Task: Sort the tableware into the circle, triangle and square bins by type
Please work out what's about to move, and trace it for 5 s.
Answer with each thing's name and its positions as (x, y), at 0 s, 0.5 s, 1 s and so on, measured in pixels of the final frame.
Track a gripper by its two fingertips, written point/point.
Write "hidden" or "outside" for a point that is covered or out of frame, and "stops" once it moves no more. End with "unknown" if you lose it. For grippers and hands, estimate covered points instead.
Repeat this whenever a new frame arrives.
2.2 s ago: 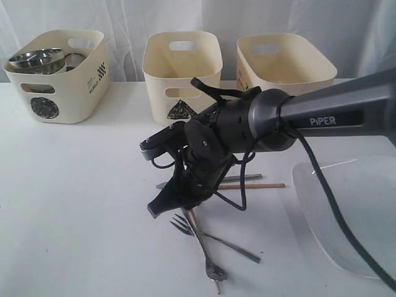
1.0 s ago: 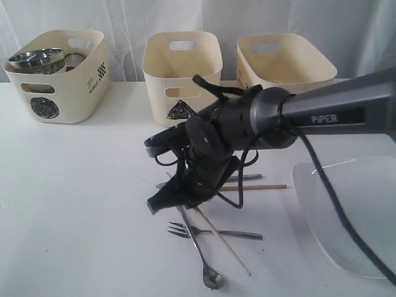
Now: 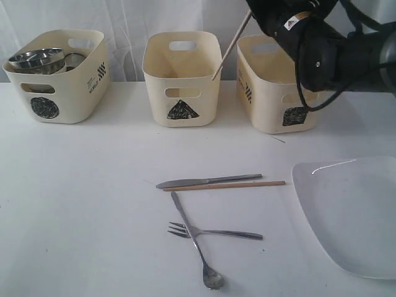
wooden chopstick: (247, 19) (217, 15) (198, 55) (197, 67) (197, 68) (197, 68) (197, 68) (197, 68) (197, 68) (197, 68) (189, 69)
long metal spoon: (196, 243) (196, 243) (196, 243) (196, 243) (196, 243) (196, 243) (196, 243) (172, 192) (187, 128) (203, 64) (207, 42)
metal fork: (215, 233) (215, 233) (215, 233) (215, 233) (215, 233) (215, 233) (215, 233) (179, 234) stops
robot's right gripper: outside outside (200, 18)/(213, 21) (201, 138)/(216, 130) (192, 256)/(212, 237) (179, 264)/(199, 245) (186, 272)/(202, 257) (173, 210)/(176, 209) (194, 134)/(197, 134) (219, 48)/(221, 49) (193, 38)/(196, 38)

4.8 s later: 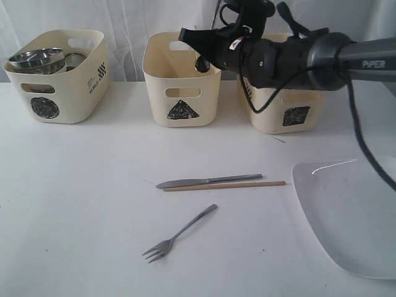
wooden chopstick: (197, 68) (177, 69) (163, 72) (173, 78) stops
long metal spoon: (212, 26) (198, 65) (187, 96) stops
metal fork: (179, 234) (179, 234) (179, 234) (179, 234) (179, 234) (179, 234) (179, 234) (161, 208) (174, 153) (209, 67) (207, 28)
robot's right gripper: (203, 44)/(205, 44) (181, 47)/(197, 50) (205, 73)/(223, 69) (219, 194)/(230, 177) (208, 221)/(207, 197) (189, 235)/(181, 208) (188, 243)/(183, 221) (171, 242)/(173, 239) (163, 171)/(167, 169) (217, 69)/(221, 70) (189, 35)/(193, 35)

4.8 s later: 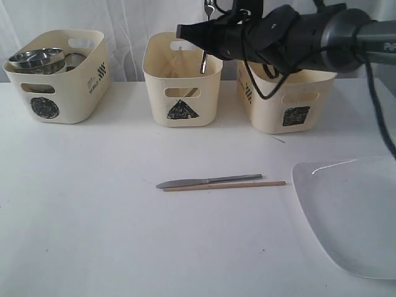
wooden chopstick: (224, 186) (224, 186) (224, 186) (224, 186) (224, 186) (226, 188) (232, 193) (217, 152) (197, 98) (213, 25) (198, 5)
metal table knife: (209, 181) (209, 181) (209, 181) (209, 181) (209, 181) (211, 179) (215, 173) (226, 171) (238, 170) stops
robot's right gripper: (203, 40)/(206, 41) (184, 35)/(190, 35) (186, 39)/(206, 35) (248, 149)/(256, 132) (262, 187)/(265, 168) (270, 194)/(274, 177) (273, 211)/(275, 205) (260, 234)/(261, 232) (222, 138)/(225, 136) (219, 63)/(222, 63) (197, 41)/(200, 41)

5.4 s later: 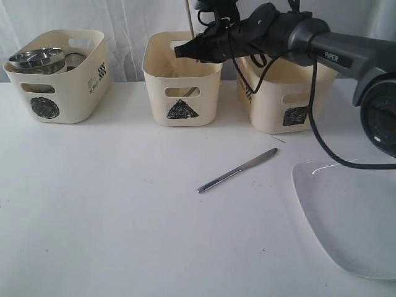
wooden chopstick: (189, 12) (171, 85) stops
metal table knife: (238, 170) (238, 170) (238, 170) (238, 170) (238, 170) (238, 170) (238, 171) (241, 177) (225, 180) (211, 188) (205, 197)
robot's right gripper: (191, 52)/(195, 52) (181, 55)/(193, 52) (233, 123)/(244, 116) (232, 172)/(248, 174) (220, 161)/(235, 168) (216, 166)/(237, 185) (206, 171)/(226, 186) (218, 191)/(223, 195) (232, 195)/(238, 193) (224, 203)/(225, 203) (209, 218)/(215, 215)

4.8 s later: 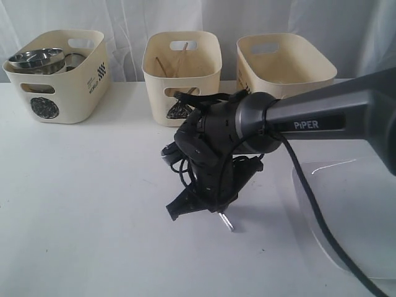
metal table knife: (207, 195) (202, 200) (199, 201) (194, 203) (187, 186) (181, 187) (181, 187) (181, 187) (179, 189) (172, 185) (169, 157)
robot's right gripper: (216, 212)/(216, 211) (207, 223)/(217, 216) (199, 229)/(213, 220) (197, 228)/(204, 225) (195, 185)/(197, 184) (204, 179)/(224, 173) (181, 186)/(202, 171) (177, 210)/(197, 195) (178, 211)/(194, 198) (182, 206)/(188, 202) (169, 188)/(176, 186)

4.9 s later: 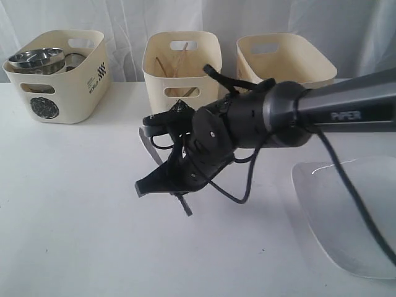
metal table knife: (166, 171) (183, 100) (217, 33) (199, 17) (189, 47) (188, 96) stops
white square plate: (359, 217) (359, 217) (359, 217) (359, 217) (359, 217) (359, 217) (359, 217) (359, 217) (359, 217) (359, 217) (353, 209)
robot's right gripper: (169, 191)/(176, 188) (185, 121)/(192, 121) (216, 44)/(222, 46) (189, 39)/(195, 40) (188, 44)/(199, 46) (227, 46)/(240, 44) (296, 224)/(316, 193) (315, 280)/(340, 248) (319, 270)/(341, 238) (334, 273)/(353, 243) (335, 267)/(339, 262)

